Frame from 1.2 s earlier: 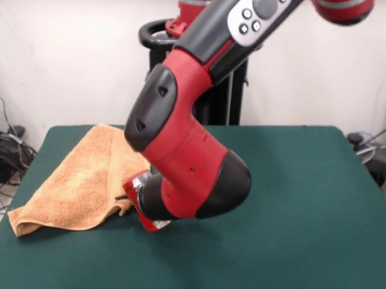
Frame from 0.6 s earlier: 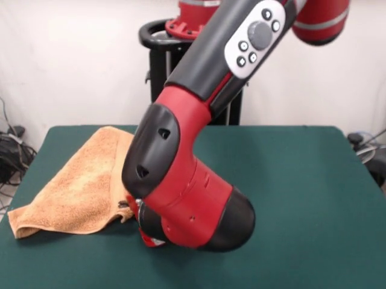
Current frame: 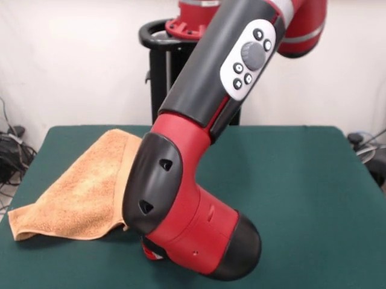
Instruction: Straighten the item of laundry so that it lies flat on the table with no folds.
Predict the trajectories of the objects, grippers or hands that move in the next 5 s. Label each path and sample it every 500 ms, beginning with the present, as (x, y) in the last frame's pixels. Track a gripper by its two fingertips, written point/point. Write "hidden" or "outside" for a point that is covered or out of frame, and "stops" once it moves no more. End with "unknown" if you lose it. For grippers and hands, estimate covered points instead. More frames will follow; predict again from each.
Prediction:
orange towel: (96, 192) (101, 198) (106, 202) (117, 216) (132, 228) (143, 235) (150, 237) (154, 238) stops
gripper: (129, 217)/(129, 217) (133, 225)/(133, 225) (140, 228)/(140, 228) (163, 242)/(163, 242) (190, 256)/(190, 256) (203, 265)/(203, 265) (206, 267)/(206, 267) (207, 267)/(207, 267) (213, 270)/(204, 251) (216, 271)/(206, 249) (211, 275)/(198, 253)

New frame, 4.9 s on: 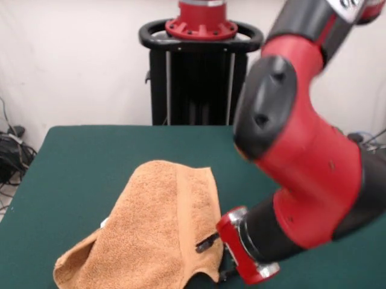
gripper: (215, 277)/(203, 255) (150, 212)/(136, 192) (62, 93)/(48, 80) (89, 83)/(72, 71) (70, 93)/(53, 82) (53, 91)/(39, 83) (71, 86)/(56, 78) (104, 75)/(89, 69) (124, 57)/(109, 52) (132, 57)/(117, 53) (137, 59)/(121, 55)

